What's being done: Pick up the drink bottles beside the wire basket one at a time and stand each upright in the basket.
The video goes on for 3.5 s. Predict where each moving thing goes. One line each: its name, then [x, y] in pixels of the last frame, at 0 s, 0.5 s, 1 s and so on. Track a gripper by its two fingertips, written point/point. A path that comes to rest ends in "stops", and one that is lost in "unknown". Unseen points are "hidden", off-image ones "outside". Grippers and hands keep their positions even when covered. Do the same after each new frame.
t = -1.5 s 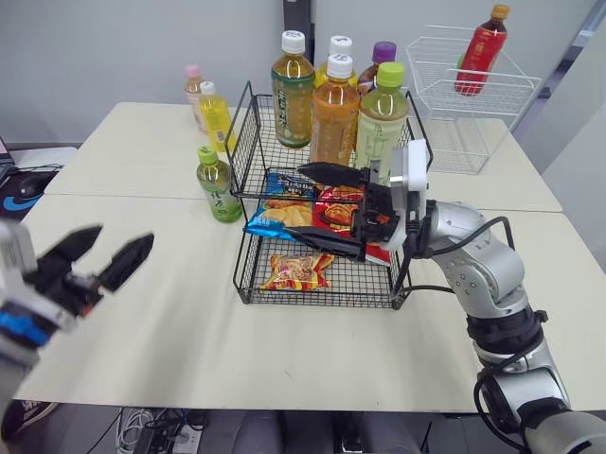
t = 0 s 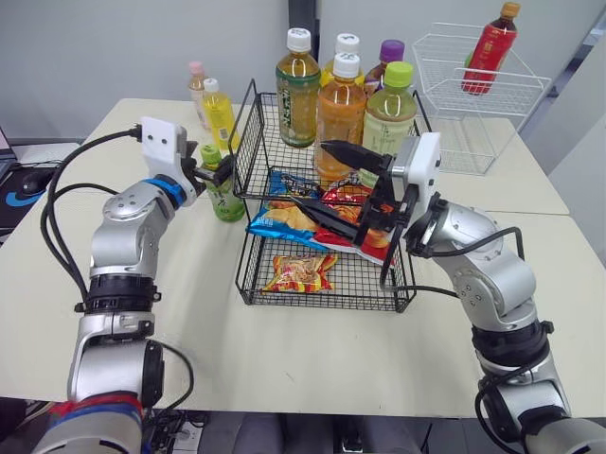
green tea bottle with green cap: [220, 186] [205, 146] [191, 106] [192, 45] [236, 82] [280, 113] [280, 113] [288, 114]
left gripper: [197, 143]/[234, 156] [181, 92]/[217, 102] [164, 41]/[200, 48] outside outside [275, 39]/[303, 61] [166, 39]/[206, 54] [81, 184]/[128, 196]
right gripper: [320, 144]/[290, 197] [323, 141]/[292, 194] [327, 139]/[294, 192] [333, 125]/[296, 180] [357, 109]/[313, 161] [376, 96]/[326, 146] [393, 91]/[349, 143] [513, 166]/[481, 186]

